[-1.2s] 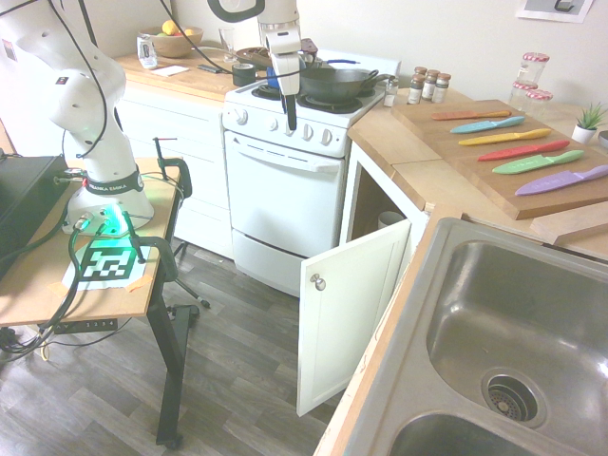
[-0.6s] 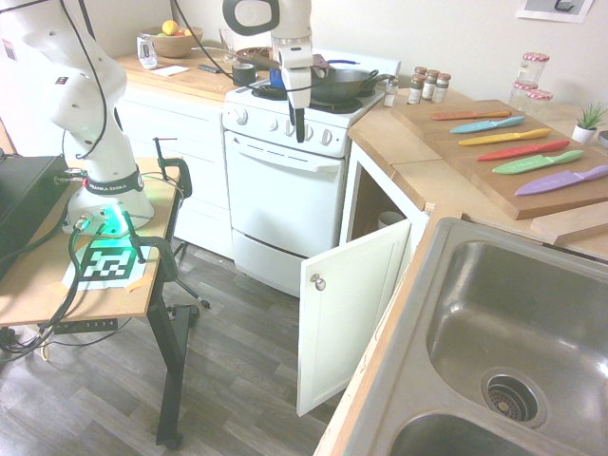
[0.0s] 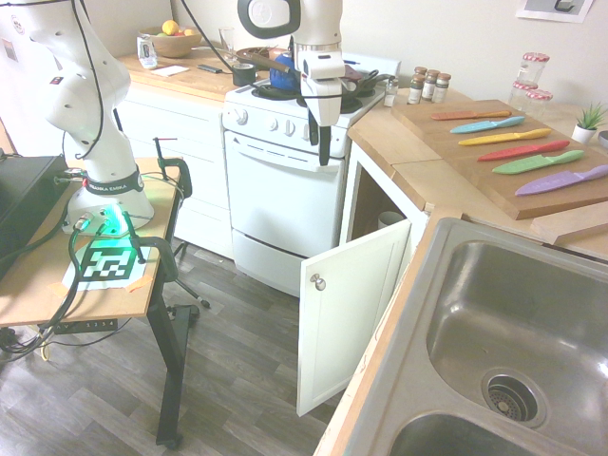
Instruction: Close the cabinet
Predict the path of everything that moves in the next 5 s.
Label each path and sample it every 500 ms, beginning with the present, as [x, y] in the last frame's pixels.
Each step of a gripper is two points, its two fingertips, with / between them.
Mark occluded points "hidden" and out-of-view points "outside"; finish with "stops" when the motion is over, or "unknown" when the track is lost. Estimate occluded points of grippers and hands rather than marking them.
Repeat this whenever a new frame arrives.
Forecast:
white cabinet door: [346, 319] [346, 319] [346, 319] [346, 319] [346, 319] [346, 319] [346, 319] [346, 319] [346, 319] [346, 319] [345, 303]
gripper: [323, 160]/[316, 145] [340, 200]/[333, 178] [353, 230]/[347, 204] [354, 260]/[349, 233] [368, 280]/[364, 251] [368, 295]/[364, 265] [367, 295]/[363, 266] [367, 292]/[364, 269] [365, 285]/[364, 276] [361, 283]/[361, 282] [345, 264]/[345, 264]

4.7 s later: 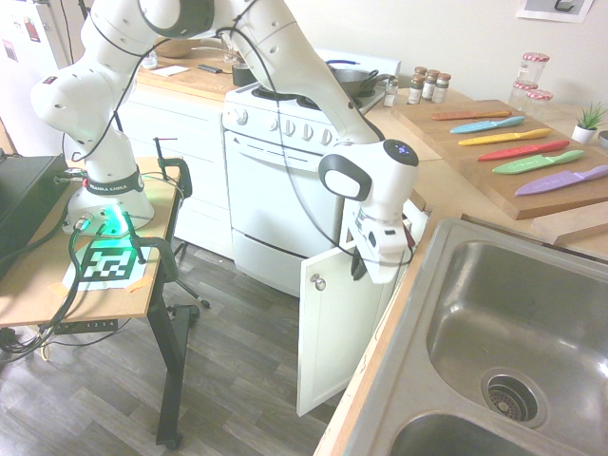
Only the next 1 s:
white cabinet door: [346, 319] [344, 291] [352, 273]
gripper: [358, 277]/[358, 277] [339, 251]/[339, 251] [331, 221]/[331, 221]

